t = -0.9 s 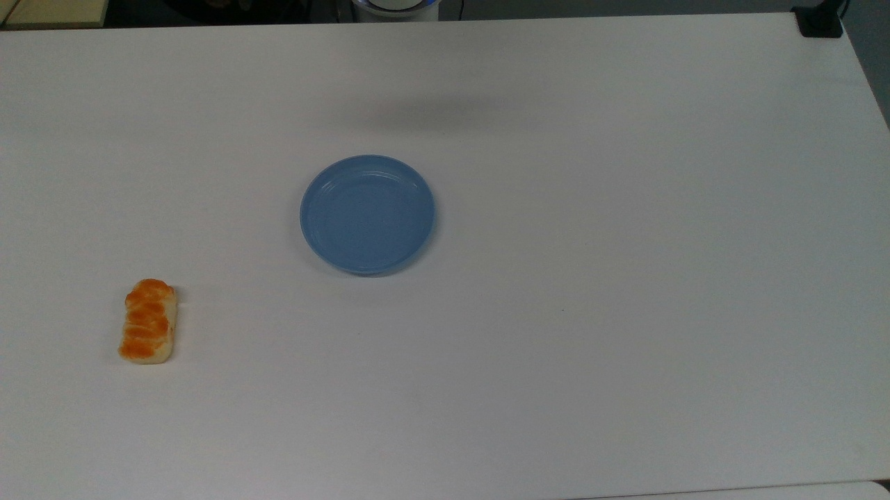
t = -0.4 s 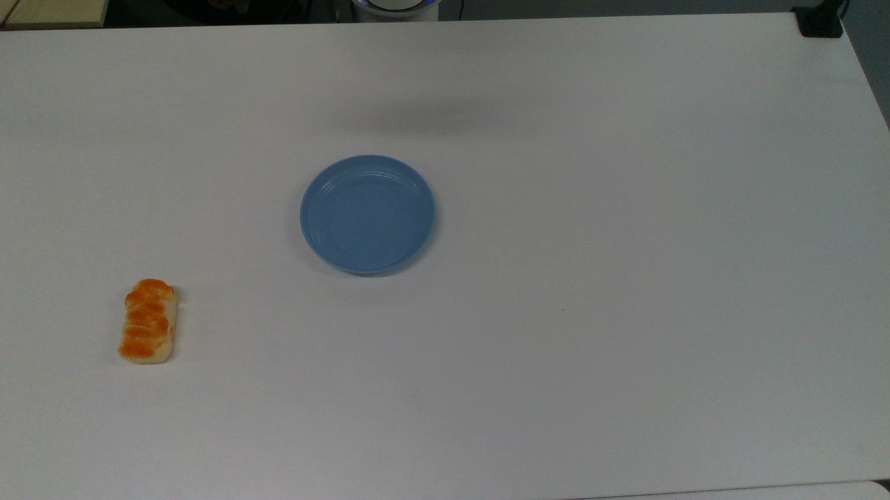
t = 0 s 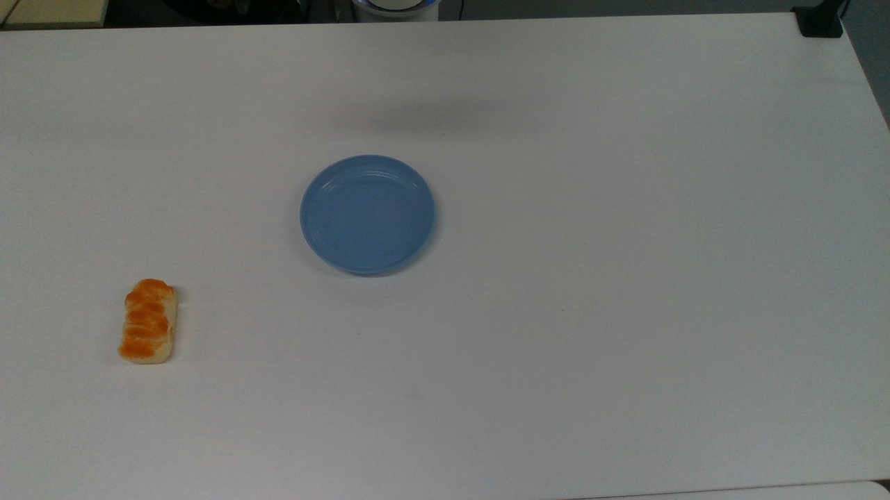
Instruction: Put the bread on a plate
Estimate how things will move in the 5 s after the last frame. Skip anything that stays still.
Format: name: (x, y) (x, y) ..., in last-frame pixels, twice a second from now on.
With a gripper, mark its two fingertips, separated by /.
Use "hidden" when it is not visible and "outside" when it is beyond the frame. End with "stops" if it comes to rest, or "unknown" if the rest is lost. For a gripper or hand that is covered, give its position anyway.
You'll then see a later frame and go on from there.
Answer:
gripper: (247, 8)/(329, 16) (247, 9)/(329, 15) (247, 9)/(329, 15) (246, 9)/(329, 15) (207, 33)/(290, 43) (150, 122)/(229, 139) (105, 174)/(177, 196) (104, 232)/(170, 255) (125, 285)/(188, 305) (132, 307)/(195, 326) (112, 303)/(177, 323)

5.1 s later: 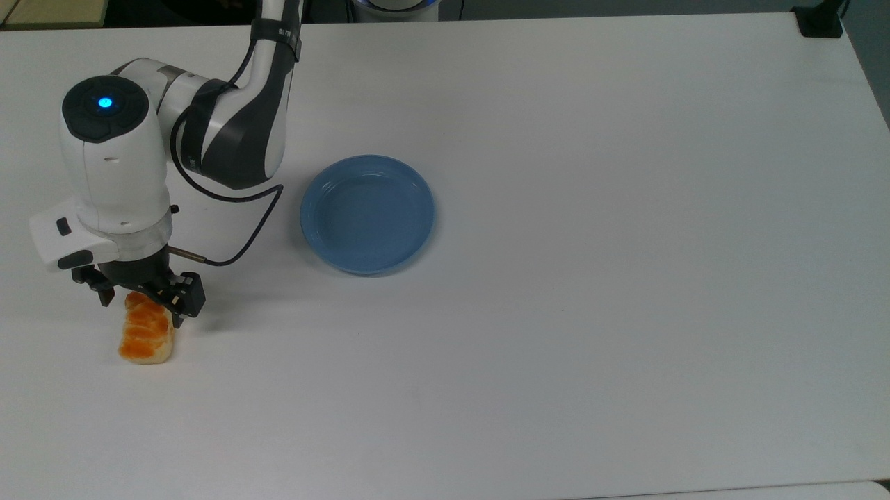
orange-topped bread roll: (149, 322) (149, 322) (147, 325) (148, 297) (230, 195) (331, 165) (365, 180) (362, 206) (354, 214) stops
gripper: (111, 303)/(176, 323) (118, 307)/(182, 326) (134, 317)/(169, 327) (125, 299)/(153, 307) (201, 192)/(231, 198) (333, 155)/(359, 158) (355, 173)/(379, 176) (351, 209)/(372, 213) (326, 205)/(373, 219) (302, 167)/(364, 189) (236, 36)/(312, 53)

